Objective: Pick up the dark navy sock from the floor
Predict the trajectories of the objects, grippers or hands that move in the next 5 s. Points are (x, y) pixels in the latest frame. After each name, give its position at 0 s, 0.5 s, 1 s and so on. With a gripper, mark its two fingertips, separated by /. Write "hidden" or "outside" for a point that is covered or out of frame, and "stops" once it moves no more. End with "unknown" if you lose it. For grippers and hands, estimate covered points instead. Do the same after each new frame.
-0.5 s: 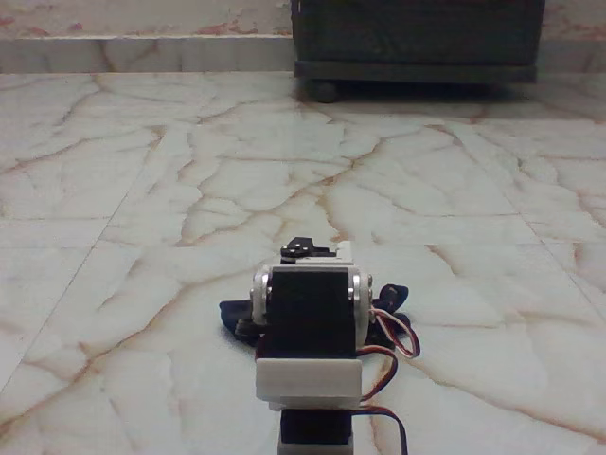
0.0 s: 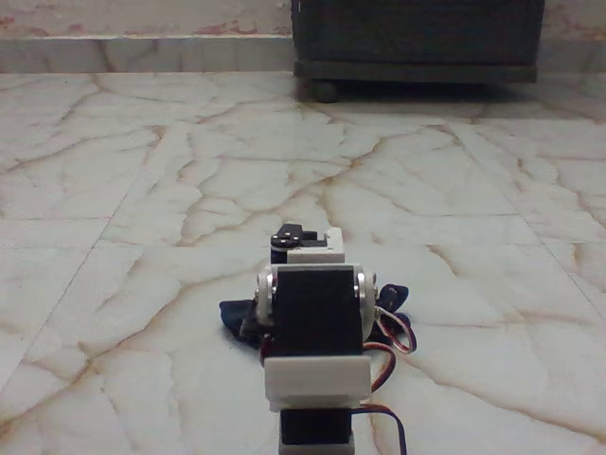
dark navy sock: (315, 325) (315, 325) (315, 325) (315, 325) (315, 325) (311, 327) (312, 328) (321, 293) (329, 249) (335, 208) (336, 207)
gripper: (323, 247)/(323, 247) (333, 261)/(333, 261) (347, 322)/(350, 312) (324, 348)/(327, 340) (318, 385)/(319, 378) (322, 385)/(322, 385) (323, 369)/(323, 369) (324, 327)/(324, 327) (329, 254)/(329, 254) (318, 238)/(318, 238) (322, 237)/(322, 237)

